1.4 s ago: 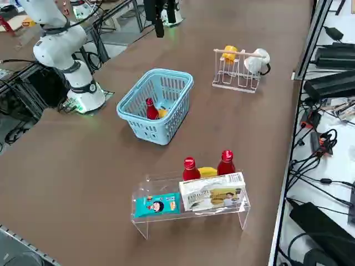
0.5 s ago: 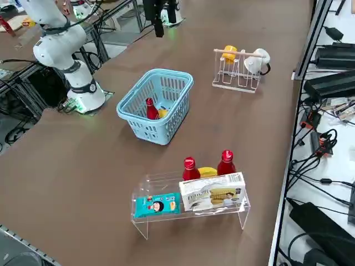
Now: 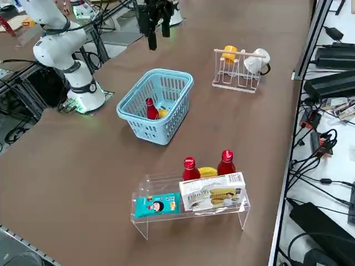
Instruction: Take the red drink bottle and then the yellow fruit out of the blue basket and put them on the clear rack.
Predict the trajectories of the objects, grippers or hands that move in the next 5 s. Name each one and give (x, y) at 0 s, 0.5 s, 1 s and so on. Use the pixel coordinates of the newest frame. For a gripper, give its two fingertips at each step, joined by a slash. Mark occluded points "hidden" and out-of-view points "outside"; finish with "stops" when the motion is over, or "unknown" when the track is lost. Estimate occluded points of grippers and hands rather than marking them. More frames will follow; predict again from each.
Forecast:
gripper: (153, 48)/(167, 36) (150, 68)/(164, 55) (145, 82)/(159, 69) (141, 95)/(154, 82) (143, 104)/(155, 91) (146, 110)/(157, 98) (146, 111)/(156, 99) (145, 111)/(154, 101) (145, 110)/(154, 101) (146, 110)/(153, 102) (148, 109)/(153, 104)

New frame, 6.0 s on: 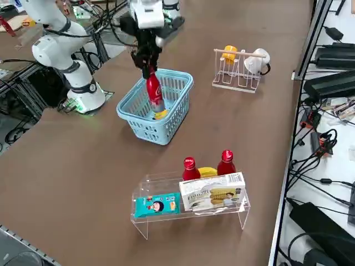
red drink bottle: (155, 91) (151, 102) (147, 114) (146, 127) (149, 147) (152, 166) (154, 173) (155, 177) (156, 180) stops
gripper: (148, 77)/(153, 72) (149, 65)/(155, 59) (141, 81)/(146, 75) (139, 113)/(142, 106) (144, 142)/(144, 134) (147, 155)/(146, 146) (148, 163)/(147, 154) (149, 167)/(148, 158) (151, 169)/(149, 159) (153, 171)/(150, 148) (159, 149)/(161, 126)

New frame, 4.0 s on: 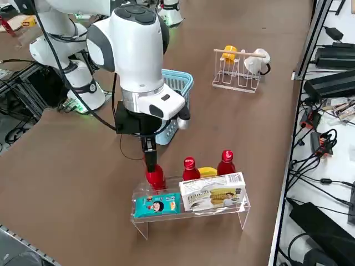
gripper: (151, 169)/(149, 159) (153, 171)/(150, 148) (159, 149)/(161, 126) (158, 95)/(167, 75) (158, 71)/(171, 57) (155, 80)/(168, 67) (157, 92)/(168, 80) (158, 101)/(167, 88) (157, 110)/(166, 98) (159, 116)/(168, 104) (162, 120)/(170, 108)

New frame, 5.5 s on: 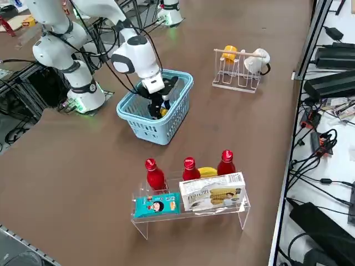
yellow mango-like fruit: (161, 113) (162, 113) (162, 104) (162, 88) (163, 81) (166, 103) (169, 124) (172, 144) (170, 157) (169, 164) (168, 165)
gripper: (161, 122)/(169, 110) (161, 122)/(168, 111) (163, 119)/(170, 108) (160, 102)/(168, 91) (156, 78)/(167, 67) (157, 97)/(166, 83) (165, 131)/(171, 115) (174, 156)/(178, 138) (170, 174)/(174, 156) (171, 176)/(173, 158) (170, 176)/(170, 159)

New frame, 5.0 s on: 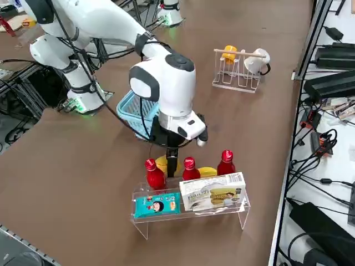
yellow mango-like fruit: (168, 165) (167, 165) (166, 167) (165, 170) (165, 172) (165, 175) (165, 178) stops
gripper: (170, 176)/(170, 159) (172, 175)/(170, 159) (170, 177)/(168, 162) (169, 179)/(166, 164) (169, 182)/(165, 168) (169, 183)/(165, 169) (170, 184)/(165, 168) (172, 177)/(167, 161) (174, 147)/(173, 131) (171, 113)/(176, 98) (172, 76)/(182, 61)

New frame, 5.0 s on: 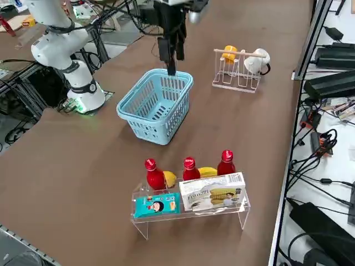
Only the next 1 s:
gripper: (172, 76)/(182, 61) (166, 48)/(178, 34) (162, 34)/(174, 21)

